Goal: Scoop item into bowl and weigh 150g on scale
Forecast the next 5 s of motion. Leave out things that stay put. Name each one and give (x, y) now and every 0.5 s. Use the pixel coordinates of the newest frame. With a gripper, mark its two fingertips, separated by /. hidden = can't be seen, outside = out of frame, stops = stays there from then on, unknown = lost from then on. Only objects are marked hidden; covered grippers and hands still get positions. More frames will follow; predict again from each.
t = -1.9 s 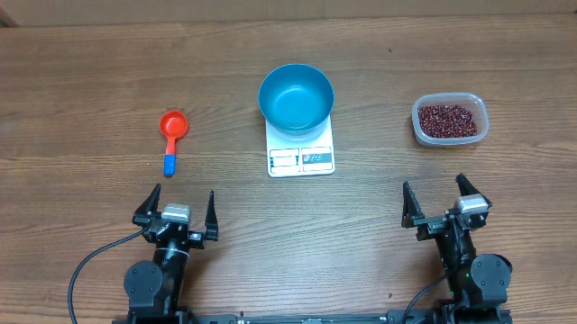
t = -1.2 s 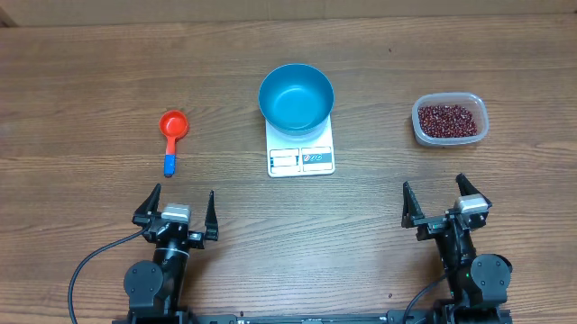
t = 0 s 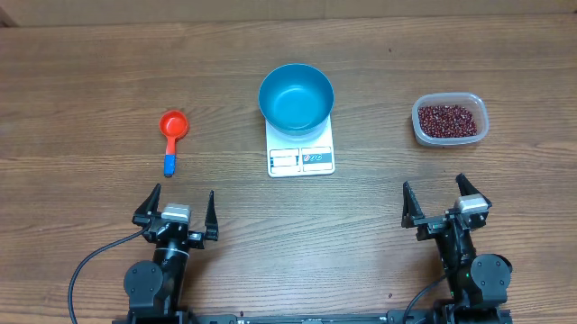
orange scoop with blue handle tip: (172, 137) (172, 137) (172, 137) (172, 137) (172, 137) (172, 137) (172, 137) (172, 137) (172, 137) (170, 137) (161, 102)
robot's left gripper: (162, 186)/(211, 193) (162, 186)/(211, 193) (162, 186)/(211, 193) (159, 186)/(208, 192) (154, 170)/(207, 178) (149, 115)/(202, 120) (138, 101)/(184, 99) (139, 116)/(168, 113) (151, 129)/(175, 127) (160, 126)/(166, 126) (160, 118)/(160, 118)

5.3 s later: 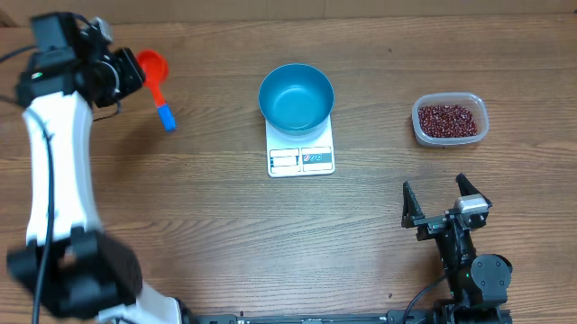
orange scoop with blue handle tip: (155, 82) (216, 85) (266, 96) (288, 102) (297, 103) (301, 102) (305, 105) (310, 110) (315, 113) stops
robot's left gripper: (143, 71)/(143, 71) (215, 82)/(215, 82) (268, 94)/(268, 94) (274, 102)/(274, 102) (279, 104)/(279, 103) (282, 104)/(283, 104) (294, 113)/(294, 112) (298, 118)/(298, 118) stops
robot's right gripper: (408, 184)/(457, 176) (408, 184)/(457, 176) (395, 190)/(441, 175) (386, 197)/(424, 176) (375, 173)/(405, 154) (357, 132)/(377, 138) (334, 127)/(346, 131) (310, 123)/(318, 125) (314, 118)/(321, 121) (317, 115)/(323, 118) (319, 114)/(324, 116)

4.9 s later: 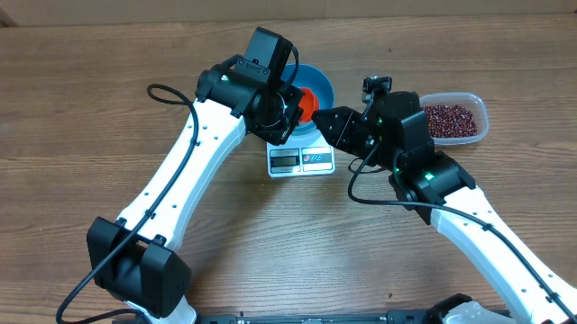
orange scoop with blue handle tip: (315, 112) (316, 112) (316, 112) (320, 114) (328, 121) (378, 121) (423, 154) stops
robot's left gripper: (298, 121)/(298, 120) (298, 121)/(298, 120) (298, 121)/(298, 120) (292, 131)/(303, 111) (293, 121)/(307, 103) (290, 95)/(296, 92) (270, 119)/(308, 117) (277, 132)/(316, 131) (306, 151)/(307, 151) (306, 147)/(306, 147) (309, 146)/(309, 146)
robot's right gripper: (318, 115)/(323, 117) (320, 113)/(324, 115) (320, 114)/(324, 116) (322, 116)/(322, 116) (332, 122)/(332, 122) (382, 124)/(382, 124) (426, 158)/(426, 158) stops

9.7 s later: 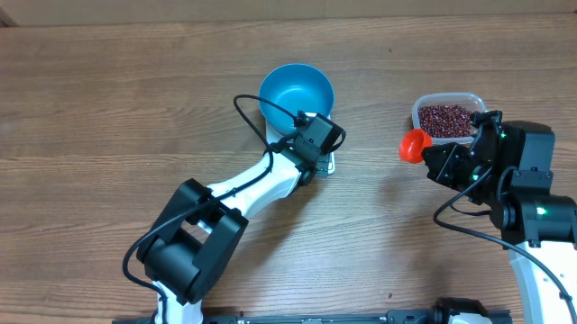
robot's left gripper: (307, 155)/(307, 155) (308, 151)/(308, 151) (296, 136)/(302, 139) (249, 141)/(297, 166) (249, 148)/(295, 174) (247, 144)/(291, 169) (232, 136)/(273, 161) (236, 150)/(276, 172) (232, 176)/(273, 198) (244, 178)/(282, 199) (246, 183)/(283, 203)
robot's right gripper: (426, 153)/(426, 153) (427, 153)/(427, 153) (427, 152)/(427, 152) (429, 155)/(429, 155) (430, 151)/(430, 151) (432, 144)/(432, 144) stops

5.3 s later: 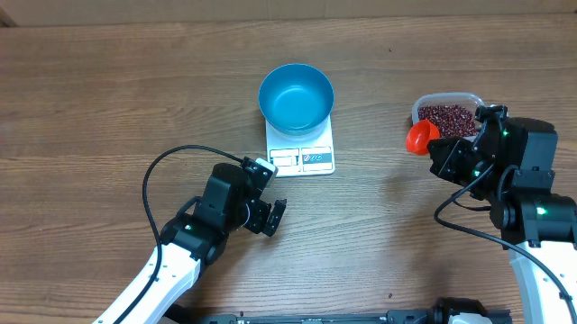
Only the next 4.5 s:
orange scoop with blue handle tip: (432, 144) (432, 144) (432, 144) (449, 134) (477, 98) hidden (479, 120) (473, 113) (463, 114) (457, 116)
robot's left gripper: (247, 183)/(283, 204) (246, 167)/(284, 187) stops
robot's right gripper: (432, 146)/(432, 146) (432, 146)/(432, 146) (432, 146)/(432, 146) (450, 131)/(450, 131) (474, 103)/(474, 103) (466, 103)/(466, 103) (480, 118)/(480, 118) (474, 115)/(474, 115) (456, 127)/(456, 127) (448, 129)/(448, 129)

